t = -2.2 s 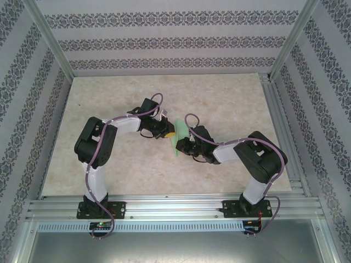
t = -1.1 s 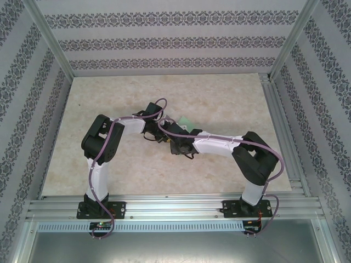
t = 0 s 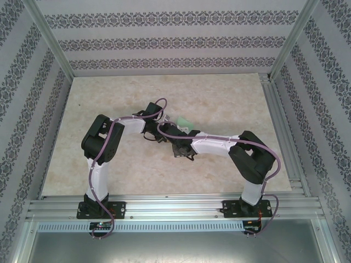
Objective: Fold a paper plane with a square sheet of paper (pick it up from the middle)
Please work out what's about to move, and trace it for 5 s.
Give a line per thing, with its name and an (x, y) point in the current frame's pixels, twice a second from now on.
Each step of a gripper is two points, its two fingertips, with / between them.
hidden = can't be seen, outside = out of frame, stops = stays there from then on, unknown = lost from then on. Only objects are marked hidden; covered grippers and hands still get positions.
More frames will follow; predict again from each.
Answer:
robot's left gripper: (176, 139)/(177, 138) (176, 139)/(177, 138) (176, 138)/(178, 137) (172, 142)/(173, 142) (172, 141)/(173, 141) (170, 143)/(171, 142) (172, 139)/(173, 138) (181, 128)/(183, 127) (182, 129)/(184, 127) stops
robot's right gripper: (182, 150)/(183, 150) (183, 150)/(183, 150) (178, 150)/(179, 150) (178, 151)/(179, 152) (177, 150)/(178, 150) (178, 148)/(179, 149) (180, 146)/(181, 147) (180, 146)/(181, 147) (179, 144)/(181, 145) (179, 140)/(184, 142) (180, 142)/(184, 143)

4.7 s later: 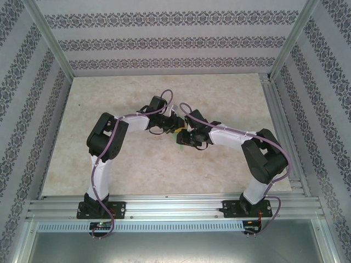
green folded paper: (180, 131) (181, 131) (182, 132) (181, 133) (181, 136) (182, 137) (183, 137) (184, 137) stops
robot's left gripper: (184, 129)/(186, 127) (184, 129)/(186, 128) (185, 129)/(187, 127) (184, 129)/(188, 126) (182, 132)/(186, 128) (184, 135)/(188, 131) (187, 134)/(191, 132) (187, 134)/(191, 132) stops
robot's right gripper: (178, 141)/(184, 142) (180, 144)/(184, 144) (183, 145)/(183, 145) (181, 145)/(182, 145) (180, 151)/(181, 152) (182, 149)/(183, 149) (182, 148)/(183, 149) (186, 148)/(187, 149) stops

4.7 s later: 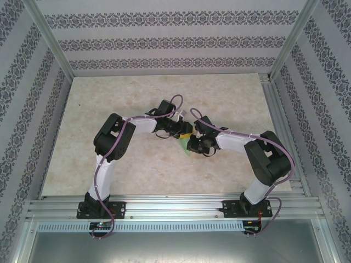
robot's right gripper: (188, 149)/(190, 149) (187, 147)/(189, 148) (186, 147)/(187, 147) (186, 149)/(187, 150) (184, 147)/(185, 148) (184, 151)/(184, 151) (183, 150)/(183, 150) (184, 153)/(185, 154) (187, 146)/(187, 146) (200, 136)/(201, 137) (185, 146)/(185, 147)

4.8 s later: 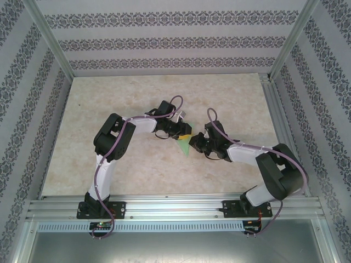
robot's left gripper: (188, 137)/(192, 135) (188, 137)/(192, 135) (186, 133)/(190, 131) (187, 130)/(191, 127) (189, 126)/(193, 123) (191, 121)/(195, 117) (192, 113)/(196, 108) (174, 96)/(179, 91) (150, 118)/(155, 112) stops
robot's right gripper: (189, 143)/(190, 144) (184, 148)/(185, 149) (183, 149)/(184, 149) (183, 148)/(184, 149) (183, 147)/(183, 147) (183, 146)/(184, 146) (184, 146)/(184, 146) (189, 130)/(195, 131) (177, 143)/(184, 142) (180, 147)/(189, 145) (181, 148)/(189, 146)

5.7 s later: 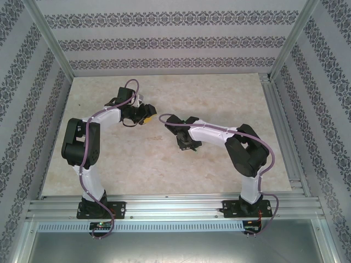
robot's left gripper: (151, 119)/(156, 114) (160, 124)/(166, 119) (169, 135)/(177, 128) (176, 142)/(183, 135) (178, 141)/(184, 136) (179, 142)/(185, 137) (182, 143)/(188, 138) (181, 144)/(188, 139) (180, 144)/(187, 139) (185, 143)/(190, 139) (190, 141)/(191, 141)
robot's right gripper: (189, 145)/(192, 145) (191, 142)/(199, 142) (195, 136)/(201, 138) (192, 141)/(196, 142) (192, 136)/(198, 139) (190, 138)/(194, 140) (194, 142)/(197, 143) stops

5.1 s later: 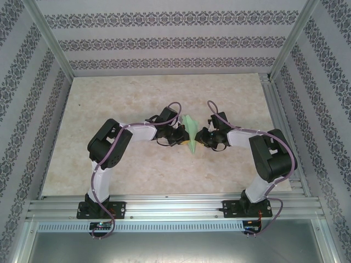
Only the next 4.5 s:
green folded paper: (190, 131) (174, 127) (180, 145) (192, 147) (189, 148) (187, 148) (185, 145) (182, 141) (180, 137) (185, 137)
robot's left gripper: (189, 141)/(190, 141) (167, 135)/(167, 135) (173, 145)/(173, 146) (179, 154)/(181, 156) (174, 150)/(186, 162) (173, 154)/(184, 164) (177, 155)/(181, 158) (170, 144)/(170, 144) (163, 145)/(163, 146) (167, 147)/(171, 154)
robot's right gripper: (195, 140)/(198, 141) (198, 129)/(201, 132) (206, 136)/(210, 139) (210, 138)/(214, 142) (208, 147)/(212, 150) (207, 147)/(211, 151) (207, 147)/(210, 150) (206, 144)/(209, 147) (211, 142)/(214, 145) (211, 143)/(214, 147)

